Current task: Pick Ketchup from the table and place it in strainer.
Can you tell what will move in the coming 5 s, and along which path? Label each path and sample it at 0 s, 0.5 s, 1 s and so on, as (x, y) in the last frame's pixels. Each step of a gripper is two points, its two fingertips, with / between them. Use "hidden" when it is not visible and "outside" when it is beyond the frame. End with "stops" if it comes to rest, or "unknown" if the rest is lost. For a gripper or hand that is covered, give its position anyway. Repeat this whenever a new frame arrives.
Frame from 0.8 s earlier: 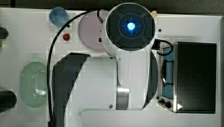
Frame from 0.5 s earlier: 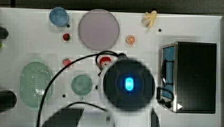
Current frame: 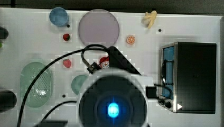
red ketchup bottle: (106, 73) (106, 73) (106, 73) (106, 73) (106, 72) (105, 71) (106, 71) hidden (79, 67) (48, 78) (36, 80)
gripper: (118, 92)/(100, 72) (120, 77)/(103, 69) (122, 72)/(104, 71) (116, 65)/(101, 67) (115, 76)/(101, 78) (112, 73)/(103, 75) (115, 77)/(104, 79) (116, 67)/(102, 68) (87, 68)/(72, 68) (54, 84)/(40, 84) (34, 85)/(20, 84)

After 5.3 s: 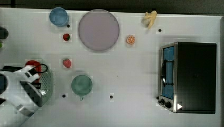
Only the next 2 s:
red ketchup bottle: (34, 80) (39, 81) (41, 81) stops
gripper: (37, 85)/(24, 84) (45, 85)/(28, 82) (47, 77)/(28, 74) (84, 70)/(66, 58) (116, 72)/(101, 54)

